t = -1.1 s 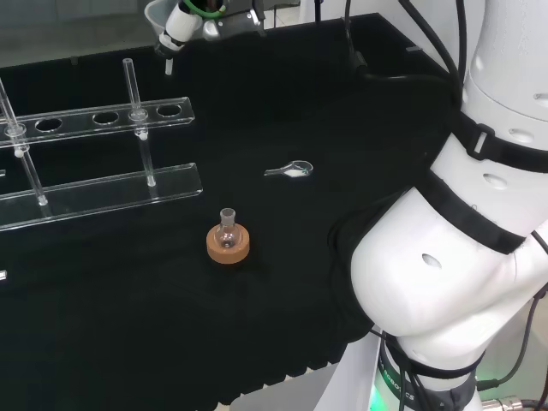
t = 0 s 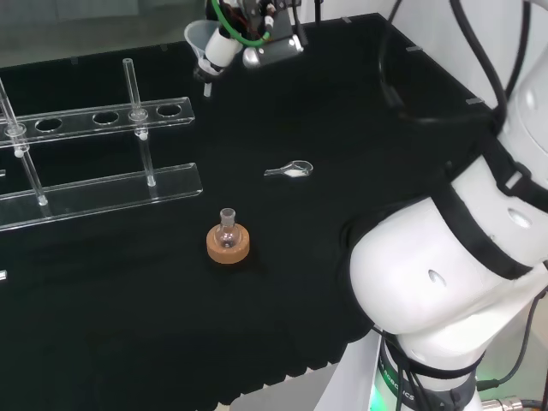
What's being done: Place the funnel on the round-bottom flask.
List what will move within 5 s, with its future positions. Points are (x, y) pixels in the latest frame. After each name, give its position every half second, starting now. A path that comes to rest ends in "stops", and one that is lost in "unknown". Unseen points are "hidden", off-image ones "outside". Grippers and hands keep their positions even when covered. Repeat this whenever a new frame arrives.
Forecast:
translucent plastic funnel: (208, 53) (224, 88) (231, 118) (224, 142) (223, 162) (228, 170) (228, 173) (230, 179) (230, 187) (228, 196) (225, 201)
robot's hand: (204, 60) (227, 91) (234, 128) (226, 146) (221, 174) (229, 178) (227, 181) (229, 185) (228, 194) (224, 204) (222, 209)

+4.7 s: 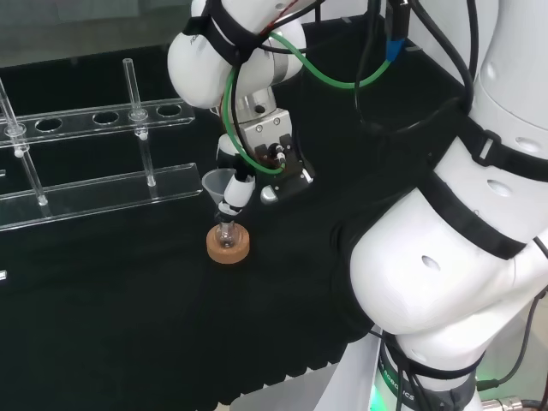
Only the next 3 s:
robot's hand: (224, 206) (221, 210) (221, 213) (228, 212) (220, 211) (195, 196) (180, 153)

